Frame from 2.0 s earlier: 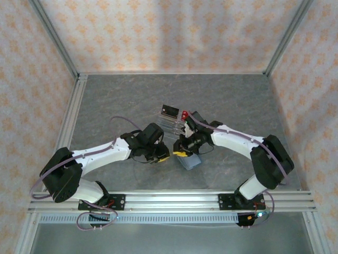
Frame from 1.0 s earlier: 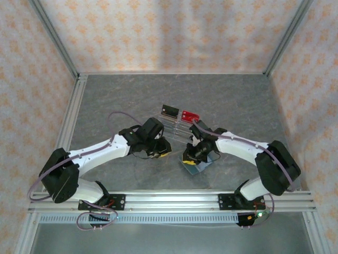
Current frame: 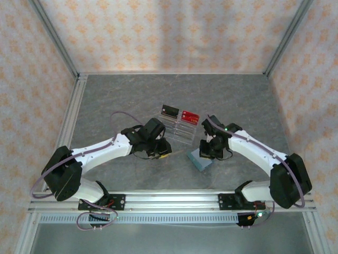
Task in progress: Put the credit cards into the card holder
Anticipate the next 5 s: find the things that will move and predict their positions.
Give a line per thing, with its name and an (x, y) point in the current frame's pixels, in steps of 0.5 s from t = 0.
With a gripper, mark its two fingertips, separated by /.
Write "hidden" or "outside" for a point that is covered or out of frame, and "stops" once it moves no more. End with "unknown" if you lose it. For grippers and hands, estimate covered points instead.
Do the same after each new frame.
blue card holder wallet: (200, 160) (195, 160) (191, 161) (187, 161) stops
robot's left gripper: (167, 154)/(170, 152) (168, 152)/(171, 151) (168, 152)/(171, 151) (175, 157)/(176, 156) (174, 160)/(174, 160) (174, 161)/(174, 161) (174, 161)/(174, 161) (173, 161)/(173, 161) stops
robot's right gripper: (202, 156)/(203, 157) (192, 166)/(193, 166) (182, 162)/(184, 163) (183, 162)/(184, 163) (183, 153)/(188, 154) (189, 154)/(196, 154) (190, 156)/(196, 155) (193, 155)/(195, 155) (194, 156)/(194, 156) (189, 154)/(189, 154) (180, 155)/(184, 155)

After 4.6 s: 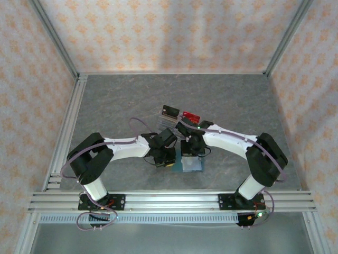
blue card holder wallet: (188, 161) (186, 162) (184, 164) (183, 164) stops
robot's right gripper: (188, 154)/(188, 154) (178, 154)/(183, 155) (175, 155)/(182, 156) (178, 148)/(181, 149) (187, 155)/(192, 155) (187, 155)/(192, 154) (186, 155)/(189, 154) (187, 155)/(187, 155) (183, 154)/(183, 154) (179, 156)/(180, 156) (173, 155)/(177, 155)

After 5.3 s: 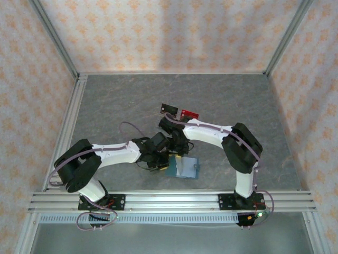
robot's left gripper: (167, 166)/(167, 166) (165, 165)/(165, 165) (164, 167)/(164, 167) (164, 167)/(164, 167) (158, 157)/(159, 157) (168, 163)/(169, 163) (165, 170)/(166, 170) (165, 171)/(166, 171) (164, 171)/(168, 170) (151, 173)/(157, 171) (165, 166)/(165, 166)
robot's right gripper: (171, 155)/(176, 156) (168, 152)/(174, 154) (172, 140)/(177, 141) (189, 153)/(193, 153) (187, 158)/(193, 159) (188, 159)/(192, 159) (187, 159)/(187, 159) (173, 157)/(176, 158) (168, 156)/(173, 159) stops

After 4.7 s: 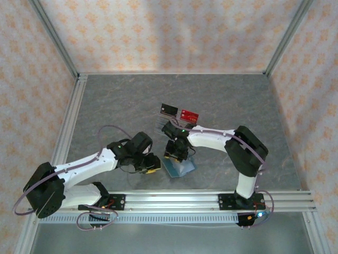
robot's left gripper: (155, 169)/(160, 168) (167, 167)/(167, 167) (164, 172)/(164, 172) (162, 172)/(162, 172) (162, 169)/(162, 169) (154, 163)/(158, 162) (154, 166)/(158, 165) (166, 161)/(167, 161) (165, 161)/(167, 161) (163, 162)/(165, 162) (168, 160)/(169, 160)
robot's right gripper: (168, 157)/(175, 160) (167, 157)/(174, 159) (163, 156)/(172, 160) (164, 155)/(174, 160) (164, 155)/(173, 160) (158, 152)/(171, 160) (155, 150)/(170, 160) (159, 150)/(174, 159) (161, 151)/(177, 159) (157, 148)/(172, 157) (157, 148)/(173, 157)

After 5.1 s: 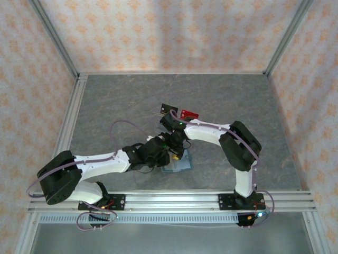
robot's left gripper: (168, 160)/(168, 160) (166, 171)/(166, 171) (163, 171)/(163, 171) (163, 171)/(163, 171) (158, 168)/(158, 168) (164, 160)/(164, 160) (166, 161)/(166, 161) (162, 166)/(162, 166) stops
robot's right gripper: (158, 148)/(173, 157) (157, 147)/(172, 156) (155, 143)/(171, 151) (160, 132)/(177, 136) (183, 123)/(192, 123) (184, 121)/(190, 119) (183, 123)/(187, 122) (182, 123)/(186, 121) (182, 123)/(185, 121) (183, 122)/(185, 121) (185, 120)/(185, 120)

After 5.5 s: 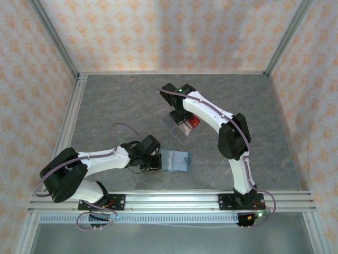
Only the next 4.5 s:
pale pink credit card: (184, 128) (186, 126) (185, 125) (185, 125) (181, 134) (176, 142) (174, 149) (173, 152) (172, 154) (172, 159)
robot's left gripper: (160, 167)/(160, 167) (160, 166)/(161, 166) (158, 163)/(159, 163) (167, 155)/(167, 155) (160, 161)/(160, 161) (157, 165)/(157, 165) stops
robot's right gripper: (185, 119)/(186, 119) (186, 117)/(186, 117) (184, 114)/(184, 114) (185, 114)/(185, 114) (187, 136)/(187, 136) (177, 143)/(177, 143) (177, 147)/(177, 147) (177, 150)/(177, 150) (175, 151)/(175, 151) (177, 157)/(177, 157)

